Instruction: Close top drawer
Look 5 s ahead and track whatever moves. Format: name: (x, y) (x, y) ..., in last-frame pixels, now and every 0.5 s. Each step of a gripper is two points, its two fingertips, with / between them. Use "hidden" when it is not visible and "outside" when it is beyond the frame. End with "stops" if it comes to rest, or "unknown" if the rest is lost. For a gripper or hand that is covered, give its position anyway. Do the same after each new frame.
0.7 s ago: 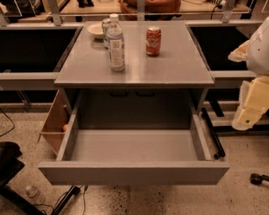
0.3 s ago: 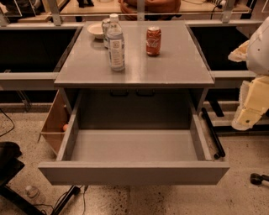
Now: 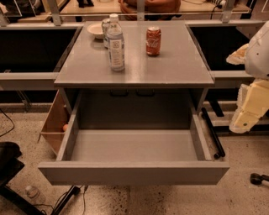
gray top drawer: (134, 138) (134, 138) (134, 138) (134, 138) (134, 137) (134, 135) (134, 134) (133, 127) (133, 115) (132, 107) (132, 103)
robot gripper with yellow fingers: (227, 60)/(233, 129) (217, 112)/(218, 150) (213, 164)/(212, 172) (200, 190)/(199, 196) (191, 193)/(190, 198) (184, 184)/(183, 189) (177, 175)/(175, 180) (171, 160)/(170, 165) (166, 138)/(165, 143) (166, 126)/(165, 132) (169, 121)/(167, 126)

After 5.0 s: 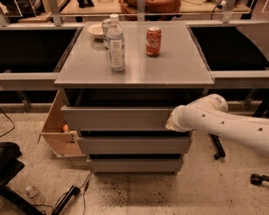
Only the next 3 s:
robot gripper with yellow fingers: (169, 121)/(167, 126) (170, 119)/(168, 125) (170, 116)/(168, 132) (170, 114)/(167, 142) (170, 114)/(167, 139) (174, 113)/(171, 129) (185, 110)/(184, 116)

